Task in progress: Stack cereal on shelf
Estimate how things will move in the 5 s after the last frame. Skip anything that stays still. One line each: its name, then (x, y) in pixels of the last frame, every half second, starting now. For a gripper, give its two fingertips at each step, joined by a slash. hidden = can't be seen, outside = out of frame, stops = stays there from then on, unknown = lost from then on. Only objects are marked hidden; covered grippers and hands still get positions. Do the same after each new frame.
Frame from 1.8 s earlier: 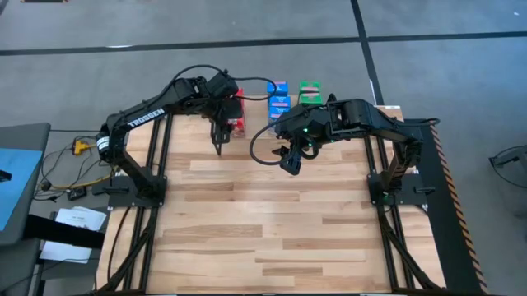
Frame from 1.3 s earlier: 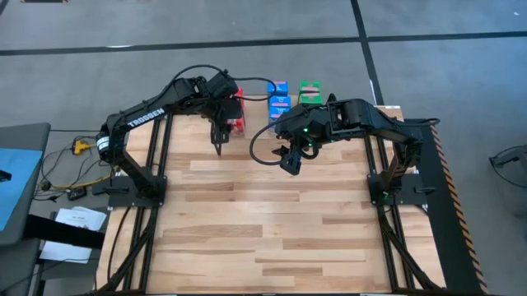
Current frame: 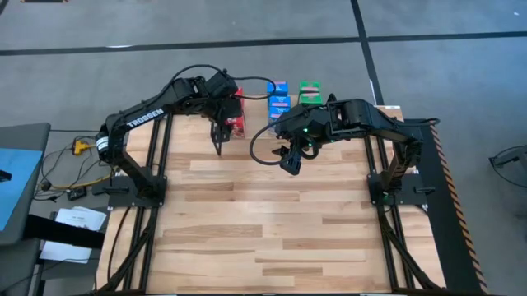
robot's left gripper: (233, 113)/(233, 128) (229, 111)/(230, 126) (227, 110)/(228, 126) (219, 123)/(218, 139) (208, 140)/(206, 156) (207, 140)/(207, 155) (218, 134)/(219, 151) (222, 128)/(224, 145) (221, 123)/(224, 140) (220, 128)/(223, 144) (219, 132)/(222, 148)
robot's right gripper: (272, 152)/(277, 137) (270, 152)/(275, 136) (270, 151)/(275, 136) (270, 151)/(275, 136) (273, 153)/(278, 137) (285, 137)/(288, 120) (285, 88)/(293, 74) (278, 87)/(286, 74) (289, 87)/(297, 73) (289, 98)/(296, 84) (290, 108)/(295, 95)

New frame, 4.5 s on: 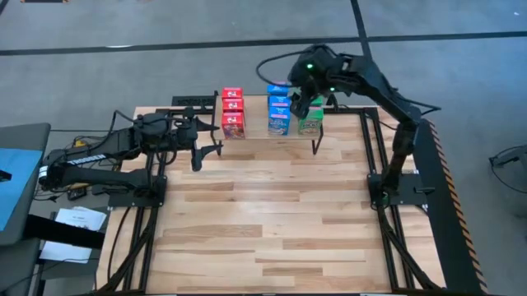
robot's right gripper: (289, 98)/(296, 84) (290, 108)/(295, 95) (292, 115)/(296, 101) (293, 114)/(297, 101) (294, 117)/(298, 103) (292, 116)/(296, 102) (292, 109)/(296, 95) (294, 101)/(299, 88) (293, 103)/(298, 90) stops

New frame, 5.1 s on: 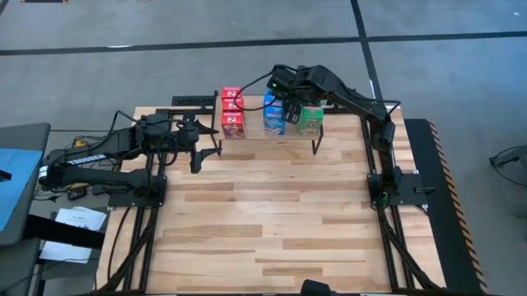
robot's right gripper: (291, 104)/(296, 91) (291, 108)/(296, 94) (288, 112)/(292, 98) (287, 112)/(292, 98) (290, 93)/(296, 79) (291, 82)/(298, 69) (290, 88)/(296, 75) (289, 88)/(296, 75) (289, 77)/(297, 65) (290, 78)/(297, 66) (290, 85)/(297, 74)

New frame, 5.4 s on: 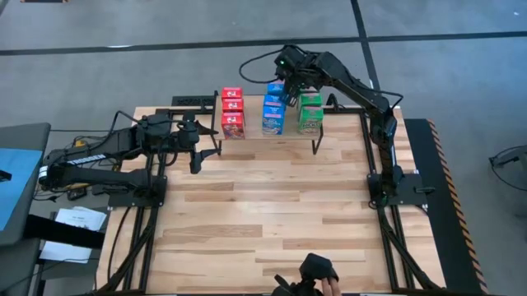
robot's left gripper: (219, 133)/(221, 148) (219, 133)/(221, 148) (217, 132)/(220, 148) (202, 135)/(204, 150) (199, 143)/(202, 157) (198, 146)/(200, 160) (203, 153)/(205, 166) (204, 153)/(206, 167) (204, 153)/(206, 166) (205, 157)/(206, 171) (207, 153)/(209, 167)
robot's right gripper: (289, 87)/(296, 76) (287, 89)/(294, 77) (291, 87)/(297, 75) (297, 97)/(305, 86) (298, 119)/(305, 106) (300, 146)/(304, 134) (303, 159)/(306, 147) (312, 163)/(314, 152) (319, 166)/(321, 155) (325, 182)/(322, 169) (325, 186)/(322, 174)

